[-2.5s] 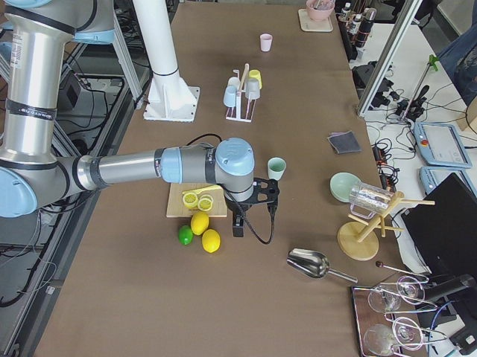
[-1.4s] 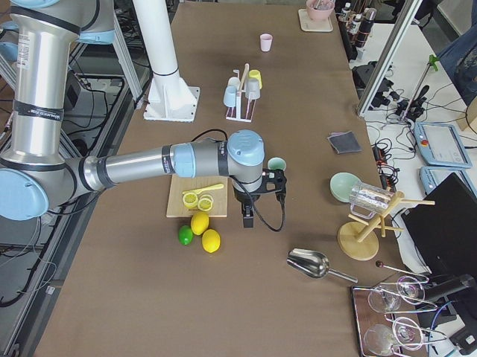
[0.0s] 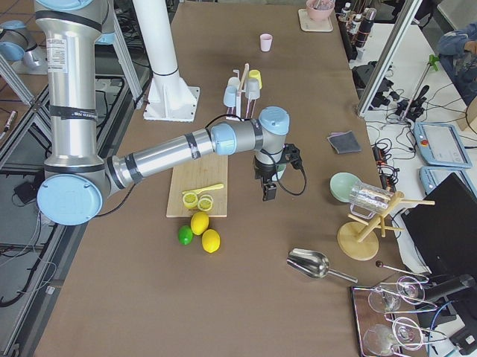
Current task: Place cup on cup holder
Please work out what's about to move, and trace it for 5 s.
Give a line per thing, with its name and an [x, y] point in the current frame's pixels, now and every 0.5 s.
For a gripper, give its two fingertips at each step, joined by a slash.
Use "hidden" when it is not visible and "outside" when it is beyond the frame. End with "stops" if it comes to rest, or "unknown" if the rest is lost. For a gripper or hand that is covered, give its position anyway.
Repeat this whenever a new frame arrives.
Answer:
robot's left gripper: outside outside outside outside/[280, 4] [283, 11]/[280, 18] [283, 26]/[280, 33] [279, 34]/[276, 41] [277, 37]/[274, 45] [274, 41]/[272, 48] [272, 42]/[270, 49] [269, 43]/[268, 50]
robot's right gripper: [258, 176]/[266, 196] [261, 163]/[272, 180] [271, 154]/[285, 168] [283, 147]/[298, 159] [277, 151]/[294, 160] [269, 157]/[286, 165] [265, 164]/[283, 171] [261, 171]/[279, 178] [261, 176]/[279, 182] [261, 178]/[278, 183] [267, 182]/[281, 187]

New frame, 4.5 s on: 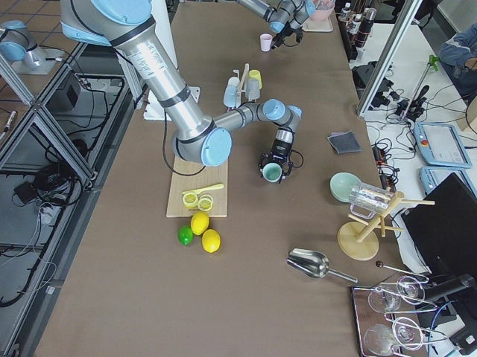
mint green cup: [273, 172] [280, 177] [287, 182] [294, 180] [300, 179] [306, 175] [298, 158] [290, 141] [284, 118] [278, 88] [266, 72]
pink cup: [266, 42] [266, 42] [266, 42] [266, 38] [267, 33] [267, 29] [273, 27] [279, 26] [286, 23] [292, 23] [292, 35]
robot's left gripper: [272, 42]/[270, 49] [269, 43]/[268, 50] [267, 43]/[264, 50] [266, 42]/[263, 49] [264, 41]/[262, 46] [267, 30]/[265, 34] [274, 23]/[271, 27] [280, 26]/[278, 31] [292, 22]/[287, 28] [295, 20]/[291, 27] [298, 32]/[293, 40]
robot's right gripper: [261, 178]/[278, 183] [267, 182]/[281, 187] [276, 189]/[291, 195] [277, 188]/[292, 196] [293, 184]/[308, 191] [300, 176]/[315, 183] [291, 161]/[305, 169] [283, 137]/[296, 146] [285, 109]/[298, 117] [277, 79]/[290, 87] [262, 60]/[274, 68]

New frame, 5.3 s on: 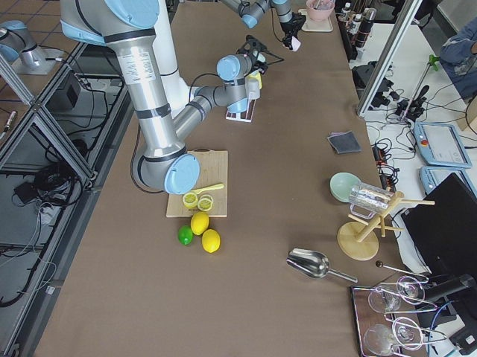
mint green cup: [258, 61] [260, 65] [262, 70] [261, 75] [256, 78] [253, 85] [251, 93] [251, 98] stops
pink cup: [292, 42] [287, 40] [283, 38] [268, 37] [254, 38] [248, 44] [245, 52] [241, 57] [236, 60] stops
robot's left gripper: [295, 45]/[290, 53] [292, 52]/[286, 58] [292, 41]/[284, 46] [278, 37]/[269, 39] [263, 38]/[253, 39] [253, 43]/[242, 45] [251, 54]/[241, 57] [250, 56]/[240, 59] [245, 59]/[234, 61] stops
robot's right gripper: [252, 56]/[263, 64] [252, 62]/[263, 70] [260, 64]/[270, 71] [261, 72]/[272, 78] [255, 74]/[266, 81] [252, 77]/[262, 84] [250, 75]/[262, 83] [249, 74]/[263, 83] [250, 74]/[263, 84] [257, 78]/[270, 90] [265, 105]/[275, 118]

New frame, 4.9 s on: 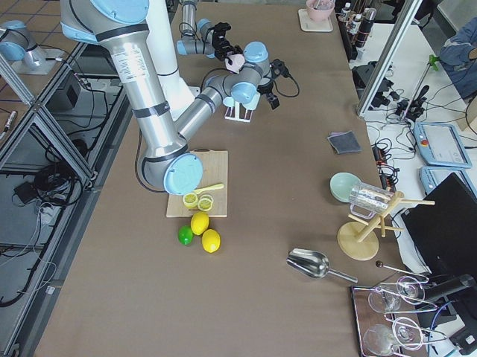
pink cup: [235, 62] [237, 63] [239, 63] [240, 64] [238, 69] [236, 73] stops
robot's left gripper: [243, 62]/[233, 65] [247, 61]/[237, 65] [248, 61]/[238, 64] [248, 63]/[238, 66] [248, 64]/[238, 68] [248, 54]/[234, 59] [254, 44]/[241, 51] [270, 44]/[258, 53] [290, 32]/[280, 41] [279, 15]/[274, 23] outside/[254, 5]
robot's right gripper: [264, 99]/[274, 112] [271, 136]/[278, 151] [269, 182]/[269, 202] [254, 233]/[254, 258] [253, 232]/[250, 259] [255, 223]/[252, 250] [251, 220]/[247, 247] [243, 226]/[238, 253] [245, 225]/[241, 252] stops

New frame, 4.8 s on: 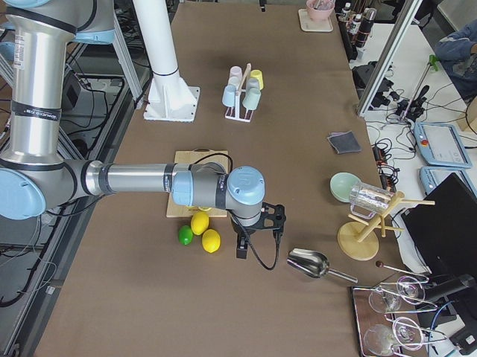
robot's left gripper: [262, 3]/[261, 10] outside/[251, 3] outside outside stops
robot's right gripper: [246, 225]/[243, 252] [247, 224]/[244, 251] [246, 224]/[244, 251] [257, 218]/[257, 244] [267, 209]/[270, 233] [261, 218]/[264, 242] [247, 234]/[246, 261] [243, 238]/[241, 265] [242, 237]/[239, 265] stops

